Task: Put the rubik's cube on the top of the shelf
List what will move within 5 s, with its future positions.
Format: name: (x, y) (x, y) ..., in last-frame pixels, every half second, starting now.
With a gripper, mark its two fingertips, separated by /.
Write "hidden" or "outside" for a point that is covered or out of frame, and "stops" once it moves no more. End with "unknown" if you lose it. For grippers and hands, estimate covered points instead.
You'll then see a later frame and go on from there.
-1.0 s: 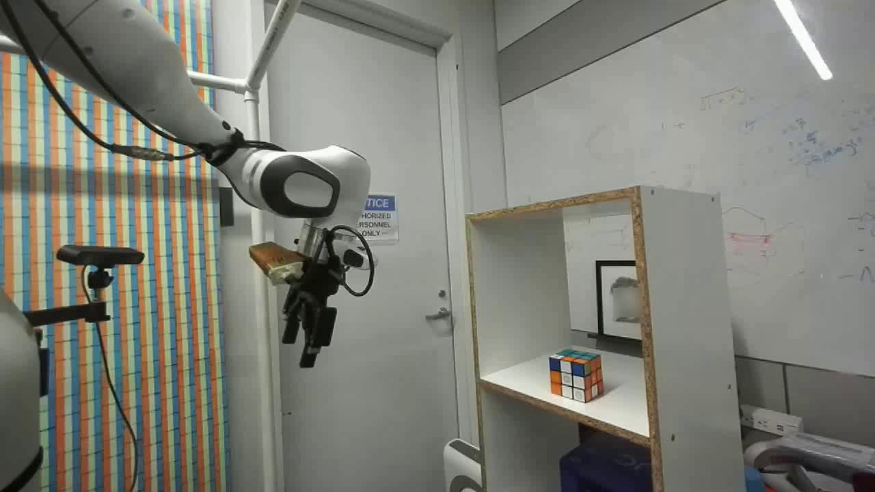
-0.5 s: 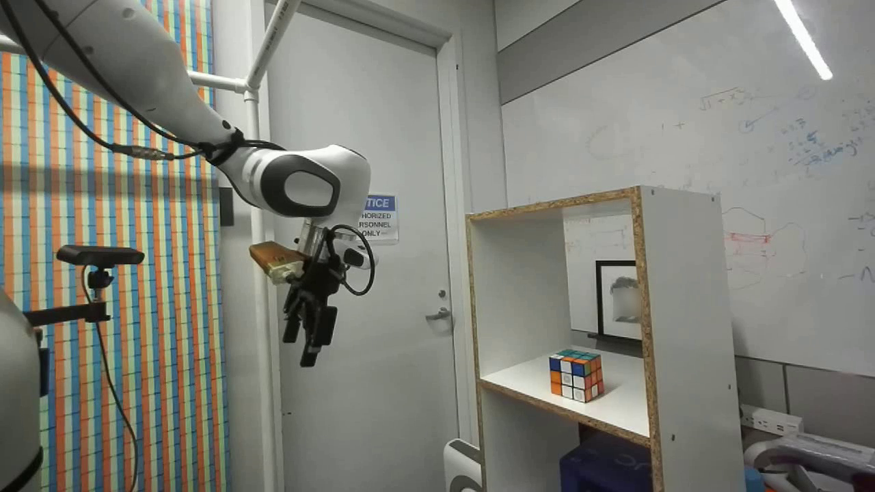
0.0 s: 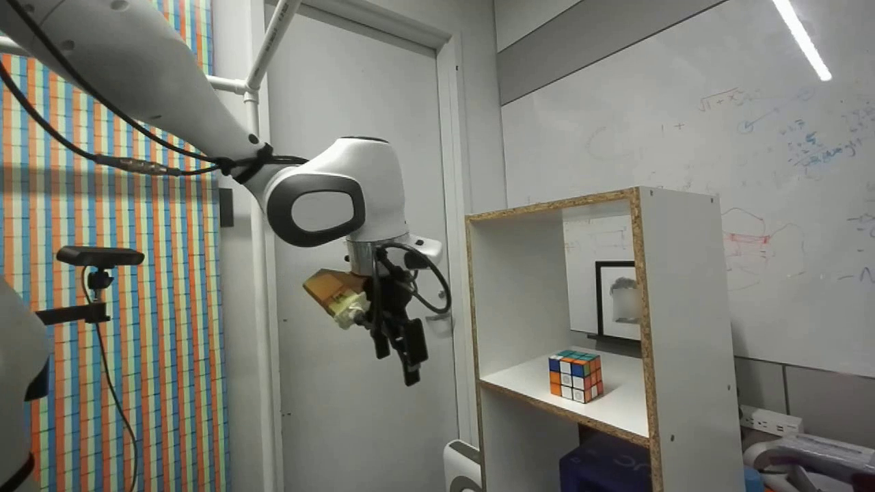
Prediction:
rubik's cube: (576, 376) (576, 376) (576, 376) (576, 376) (576, 376) (606, 375) (581, 371) (543, 368) (509, 364) (474, 356) (448, 335)
gripper: (408, 378)/(381, 355) (523, 366)/(482, 346) (545, 335)/(507, 318) (585, 365)/(543, 343) (589, 371)/(550, 345) (611, 407)/(578, 385) (596, 395)/(565, 376) (542, 392)/(515, 373) (514, 386)/(488, 368) (471, 380)/(448, 365) (443, 356)/(423, 340)

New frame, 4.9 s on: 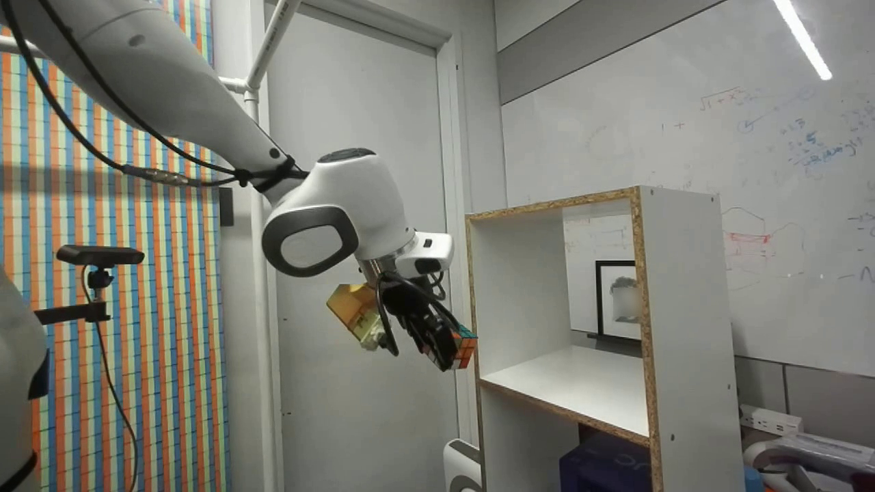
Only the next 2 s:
rubik's cube: (453, 347) (419, 255) (434, 138) (504, 140) (553, 173)
gripper: (446, 366)/(426, 349) (410, 274)/(394, 260) (421, 151)/(406, 142) (499, 156)/(482, 146) (559, 194)/(542, 184)

